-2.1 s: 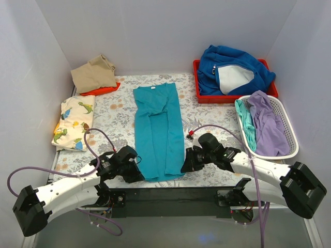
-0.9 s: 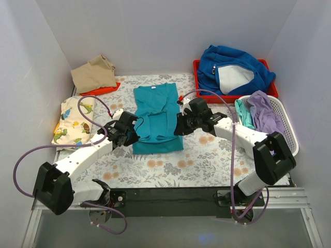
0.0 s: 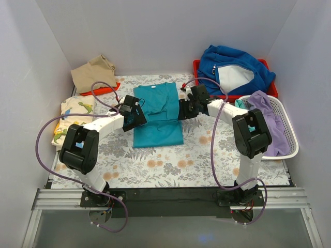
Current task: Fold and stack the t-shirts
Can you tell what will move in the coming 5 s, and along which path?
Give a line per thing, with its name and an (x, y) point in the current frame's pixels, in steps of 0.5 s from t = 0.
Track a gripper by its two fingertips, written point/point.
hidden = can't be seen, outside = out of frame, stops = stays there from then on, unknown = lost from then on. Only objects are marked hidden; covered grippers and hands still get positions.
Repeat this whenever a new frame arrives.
teal t-shirt: (158, 115) (158, 115) (158, 115) (158, 115) (158, 115) (158, 115) (158, 115) (158, 115) (158, 115) (158, 116) (162, 123)
robot's left gripper: (131, 128)/(143, 123) (140, 119)/(151, 115) (143, 127)/(154, 123) (145, 124)/(155, 121) (140, 118)/(151, 115) (132, 113)/(147, 108) (127, 145)/(141, 138) (133, 148)/(144, 141) (138, 148)/(144, 144) (140, 148)/(141, 147) (143, 154)/(144, 153)
robot's right gripper: (178, 119)/(183, 118) (172, 114)/(177, 112) (169, 123)/(173, 122) (168, 124)/(172, 123) (171, 121)/(175, 120) (179, 116)/(184, 115) (185, 140)/(190, 139) (183, 140)/(187, 140) (176, 141)/(180, 141) (178, 142)/(178, 142) (182, 148)/(182, 148)

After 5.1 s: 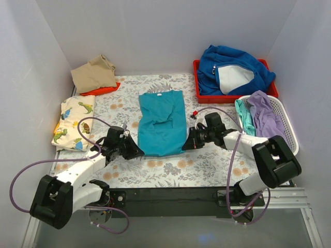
teal t-shirt: (162, 124) (167, 141) (169, 135) (169, 129) (170, 125) (170, 121) (170, 121) (170, 121) (170, 121) (170, 117) (170, 117)
robot's left gripper: (143, 154)/(144, 153) (148, 170)/(149, 169) (145, 154)/(146, 153) (148, 130)/(149, 129) (149, 118)/(150, 118) (150, 111)/(154, 110) (147, 102)/(155, 100) (154, 106)/(162, 104) (153, 110)/(160, 108) (154, 103)/(160, 101) (151, 91)/(158, 89)
robot's right gripper: (182, 148)/(182, 148) (183, 167)/(183, 167) (187, 154)/(187, 154) (190, 130)/(190, 130) (190, 121)/(190, 121) (187, 114)/(190, 114) (187, 105)/(193, 103) (181, 110)/(186, 109) (182, 112)/(187, 111) (187, 108)/(192, 107) (185, 100)/(191, 98)

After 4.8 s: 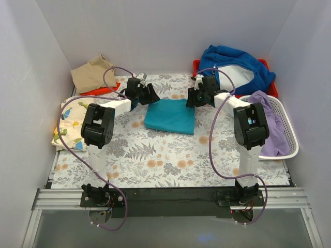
teal t-shirt: (170, 117) (170, 116) (170, 116) (170, 116) (170, 116) (170, 116) (173, 116) (184, 116) (174, 106) (134, 74) (108, 73)
robot's left gripper: (154, 100)/(160, 99) (148, 106)/(154, 104) (145, 123)/(151, 121) (145, 126)/(150, 123) (140, 108)/(152, 105) (142, 109)/(152, 107) (155, 114)/(163, 114) (172, 121)/(173, 121) (166, 101)/(166, 101) (123, 60)/(124, 60) (85, 70)/(87, 70)
robot's right gripper: (186, 105)/(192, 104) (183, 112)/(189, 110) (183, 123)/(188, 121) (183, 122)/(188, 121) (189, 109)/(197, 106) (198, 110)/(207, 108) (199, 112)/(207, 110) (198, 115)/(207, 112) (198, 115)/(207, 113) (197, 117)/(205, 115) (194, 121)/(201, 119)

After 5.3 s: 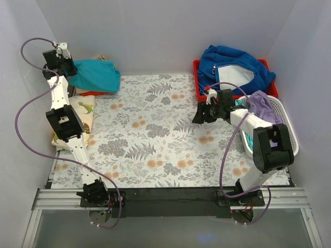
teal t-shirt: (96, 76) (100, 81) (115, 84) (115, 84) (115, 84) (115, 84) (116, 83) (115, 82) (105, 76) (97, 81) (95, 83)
robot's left gripper: (76, 69)/(78, 69) (84, 82)/(96, 80) (101, 71)/(117, 71) (99, 87)/(114, 84) (109, 102)/(119, 94) (108, 92)/(117, 83) (114, 87)/(118, 83) (114, 79)/(115, 78) (87, 61)/(89, 61) (70, 79)/(72, 79) (65, 79)/(79, 76)
robot's right gripper: (193, 121)/(199, 120) (191, 121)/(198, 120) (193, 124)/(200, 122) (194, 126)/(201, 124) (193, 129)/(200, 127) (192, 129)/(199, 128) (191, 129)/(198, 128) (191, 130)/(198, 128) (190, 129)/(197, 128) (189, 129)/(195, 128) (188, 129)/(194, 128)

